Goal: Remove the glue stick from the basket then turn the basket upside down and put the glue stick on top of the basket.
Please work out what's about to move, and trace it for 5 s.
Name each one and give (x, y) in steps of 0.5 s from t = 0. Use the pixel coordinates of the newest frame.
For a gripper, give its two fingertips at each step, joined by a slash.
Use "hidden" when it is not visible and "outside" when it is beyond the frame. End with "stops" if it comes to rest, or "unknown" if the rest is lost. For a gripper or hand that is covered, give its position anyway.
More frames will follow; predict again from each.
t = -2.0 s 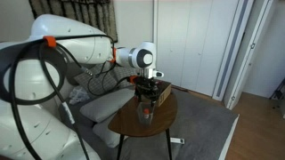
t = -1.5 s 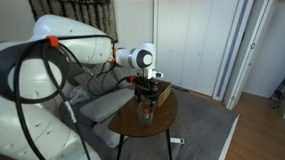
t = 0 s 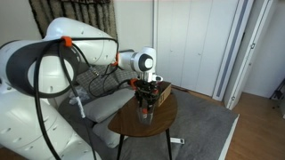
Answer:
glue stick with orange cap: (145, 116) (145, 116) (145, 116) (145, 115) (144, 107) (136, 98) (131, 99) (131, 103) (131, 104) stops
gripper: (149, 110)/(141, 107) (148, 111)/(143, 109) (149, 112)/(144, 110) (148, 112)/(144, 110) (146, 102)/(142, 101) (137, 90)/(133, 90) (131, 91)/(127, 91) (133, 98)/(129, 98) (135, 98)/(128, 99) (141, 93)/(130, 91) (148, 99)/(138, 94)

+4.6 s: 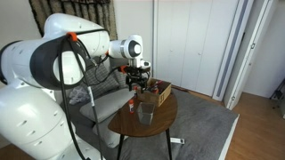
gripper: (142, 93)/(131, 91) (148, 100)/(139, 94) (147, 107)/(140, 99) (147, 111)/(143, 106) (147, 110)/(147, 109) (147, 108)/(147, 107) (146, 107)/(145, 106) (146, 112)/(144, 106) (150, 118)/(145, 106) (155, 119)/(148, 108) (153, 109)/(142, 103)

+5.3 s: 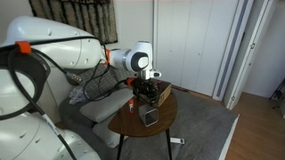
silver mesh basket: (149, 116) (149, 116) (149, 116) (149, 116) (149, 116) (149, 116) (149, 116) (149, 116) (150, 116) (151, 114) (151, 109)
gripper: (151, 106)/(139, 102) (151, 104)/(138, 101) (149, 103)/(135, 102) (149, 103)/(136, 105) (151, 102)/(141, 107) (151, 102)/(140, 107) (150, 103)/(139, 107) (149, 105)/(139, 109) (150, 108)/(140, 112) (151, 106)/(142, 109) (151, 100)/(142, 103)

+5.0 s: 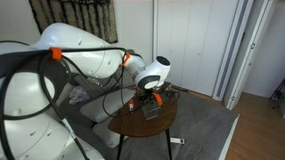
silver mesh basket: (151, 109) (148, 107) (147, 107) (147, 109) (148, 110) (150, 114) stops
gripper: (151, 100)/(142, 103) (149, 98)/(141, 102) (147, 98)/(139, 102) (149, 100)/(140, 104) (150, 102)/(141, 105) (153, 103)/(142, 107) (153, 101)/(142, 105) (149, 94)/(138, 99) (141, 96)/(130, 100) (138, 97)/(126, 100) (140, 98)/(128, 100)

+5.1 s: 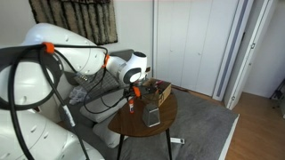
glue stick with orange cap: (131, 106) (134, 104) (137, 102) (142, 93) (146, 95) (147, 99) (148, 101) stops
gripper: (140, 99)/(128, 101) (138, 102)/(131, 103) (138, 99)/(134, 100) (143, 88)/(139, 90) (149, 90)/(144, 91) (151, 95)/(146, 95) (151, 96)/(146, 97) (154, 89)/(141, 91) (151, 82)/(136, 85) (145, 81)/(129, 83) (144, 83)/(128, 82)

